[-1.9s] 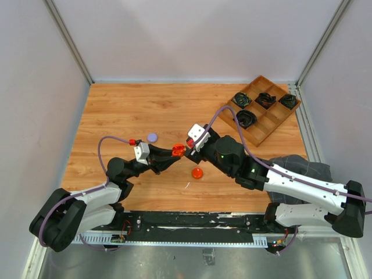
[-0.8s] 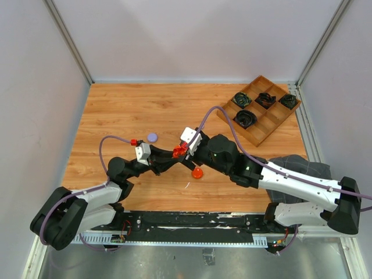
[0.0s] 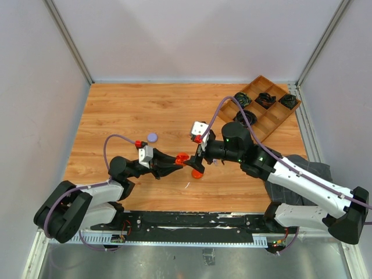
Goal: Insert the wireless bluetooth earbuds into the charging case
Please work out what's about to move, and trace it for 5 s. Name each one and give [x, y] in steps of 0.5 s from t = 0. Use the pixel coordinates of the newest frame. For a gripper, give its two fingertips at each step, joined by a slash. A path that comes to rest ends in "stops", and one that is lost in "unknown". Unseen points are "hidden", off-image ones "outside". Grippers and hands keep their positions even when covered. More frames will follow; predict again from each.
orange earbud charging case: [182, 159] [182, 161] [183, 157] [184, 155] [181, 164] [182, 175] stops
robot's left gripper: [182, 161]/[182, 165] [182, 163]/[183, 167] [183, 160]/[184, 163] [183, 154]/[185, 157] [180, 167]/[182, 168] [182, 179]/[184, 178] [174, 172]/[187, 169] [146, 161]/[164, 156] [128, 146]/[147, 142] [133, 144]/[148, 144] [137, 146]/[147, 147]
robot's right gripper: [183, 162]/[190, 140] [182, 175]/[185, 154] [181, 176]/[183, 156] [191, 167]/[198, 147] [206, 160]/[221, 146] [209, 156]/[226, 144] [211, 154]/[229, 142] [213, 153]/[232, 141] stops

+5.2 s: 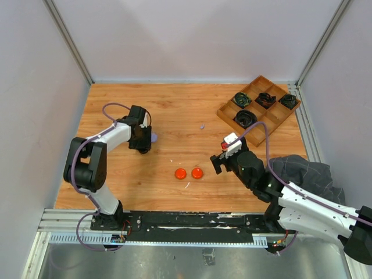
black earbud charging case: [144, 149] [165, 153] [176, 153] [182, 150] [186, 148] [188, 148] [189, 148] [193, 145] [201, 140] [197, 149] [189, 156]
robot's left gripper: [139, 149]/[149, 148] [161, 150]/[169, 147] [178, 153]/[184, 148] [183, 151]/[187, 145] [185, 149]/[188, 142] [187, 150]/[190, 143] [187, 150]/[191, 143] [178, 148]/[187, 142] [173, 139]/[185, 148] [185, 147]/[190, 165] [188, 154]/[189, 167]
robot's right gripper: [212, 156]/[231, 144] [205, 161]/[222, 147] [195, 158]/[210, 145] [190, 154]/[202, 144] [189, 151]/[199, 143] [187, 151]/[196, 144] [188, 150]/[191, 147] [191, 148]/[194, 146] [202, 143]/[205, 140] [199, 151]/[201, 148] [192, 159]/[193, 155]

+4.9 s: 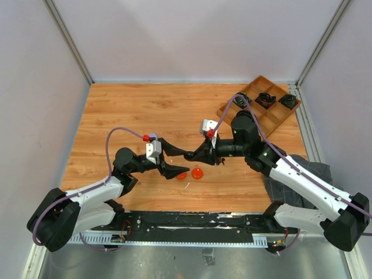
black earbud charging case: [189, 156] [188, 158] [187, 158] [186, 158] [186, 157] [186, 157] [185, 158] [185, 158] [181, 156] stops
robot's left gripper: [187, 153]/[189, 168] [189, 158]/[189, 167] [189, 159]/[189, 165] [189, 159]/[189, 164] [188, 159]/[189, 163] [187, 159]/[188, 162] [186, 162]/[186, 165] [185, 161]/[185, 165] [180, 160]/[182, 163] stops
robot's right gripper: [193, 158]/[193, 154] [191, 160]/[192, 156] [191, 160]/[191, 156] [190, 160]/[190, 156] [189, 159]/[190, 155] [189, 159]/[190, 150] [189, 154]/[191, 144] [191, 150]/[197, 138] [208, 149]/[218, 141] [221, 155]/[230, 152] [220, 155]/[228, 152]

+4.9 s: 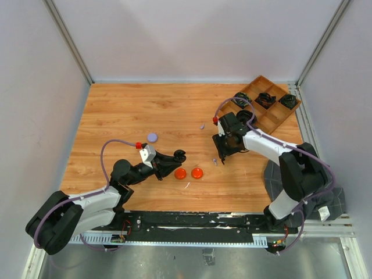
robot's right gripper: [220, 156]/[228, 153] [214, 151]/[222, 148] [213, 154]/[220, 152] [216, 158]/[224, 155] [218, 157]/[228, 155] [219, 158]/[230, 160] [220, 155]/[229, 156] [223, 155]/[231, 154] [224, 155]/[229, 154] [225, 155]/[228, 155] [219, 145]/[222, 144]

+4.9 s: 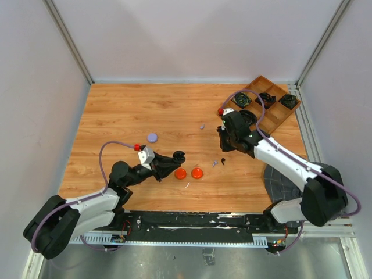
black earbud charging case: [179, 157] [174, 155] [172, 154] [172, 154] [171, 153] [171, 153] [171, 152] [172, 153] stops
black earbud: [223, 149] [202, 148] hidden hidden hidden hidden [173, 154] [173, 154] stops
robot's left gripper: [179, 160]/[180, 163] [174, 157]/[175, 160] stops
robot's right gripper: [221, 146]/[224, 145] [201, 144]/[203, 143] [181, 149]/[184, 147] [172, 152]/[174, 150] [172, 151]/[174, 149] [169, 153]/[172, 151] [170, 155]/[178, 149] [188, 151]/[199, 144] [222, 154]/[234, 151] [226, 161]/[236, 159] [221, 157]/[228, 156]

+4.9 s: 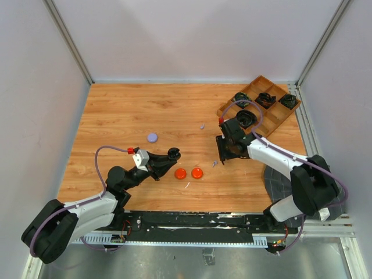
black earbud: [223, 161] [223, 161] [223, 161] [219, 158] [205, 154] [183, 150] hidden hidden hidden hidden hidden
robot's right gripper: [221, 157]/[229, 156] [220, 160]/[226, 159] [221, 160]/[225, 159] [221, 156]/[224, 155] [205, 149]/[208, 147] [183, 147]/[186, 145] [170, 152]/[173, 150] stops

